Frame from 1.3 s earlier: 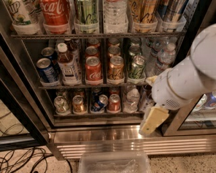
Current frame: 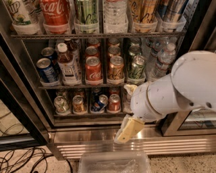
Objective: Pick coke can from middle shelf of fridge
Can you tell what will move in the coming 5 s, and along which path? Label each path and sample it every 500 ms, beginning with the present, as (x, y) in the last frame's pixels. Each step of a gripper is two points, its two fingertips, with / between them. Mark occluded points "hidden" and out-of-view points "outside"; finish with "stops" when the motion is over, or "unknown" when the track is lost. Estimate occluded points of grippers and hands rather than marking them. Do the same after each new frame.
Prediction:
robot gripper with yellow fingers: (116, 142)/(125, 86) (103, 145)/(119, 91) (86, 130)/(112, 83) (75, 111)/(111, 73) (75, 104)/(116, 73) (76, 101)/(121, 75) (77, 97)/(117, 74) (79, 92)/(114, 72) (80, 86)/(107, 74) (82, 82)/(105, 73) (83, 78)/(104, 71)

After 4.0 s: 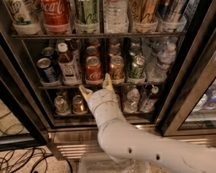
red Coca-Cola can: (93, 69) (93, 69) (93, 69) (93, 69) (94, 69) (94, 69) (95, 69) (95, 69) (94, 68) (95, 67) (94, 64)
robot gripper with yellow fingers: (80, 86)/(107, 74) (82, 82)/(105, 73) (83, 78)/(104, 71) (83, 74)/(105, 68) (84, 71)/(105, 66) (84, 68)/(106, 64) (84, 67)/(105, 63) (85, 67)/(105, 64) (84, 67)/(104, 64) (84, 66)/(104, 62) (82, 63)/(102, 60)

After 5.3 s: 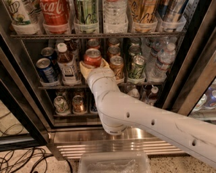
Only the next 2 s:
red Coca-Cola can: (93, 63) (99, 68) (101, 77) (99, 87) (95, 97)
red Coca-Cola can: (94, 50) (94, 55) (94, 57) stops
robot gripper with yellow fingers: (81, 62)/(101, 58) (86, 67)/(107, 62) (89, 77)/(108, 69) (87, 89)/(105, 78) (83, 100)/(99, 87)

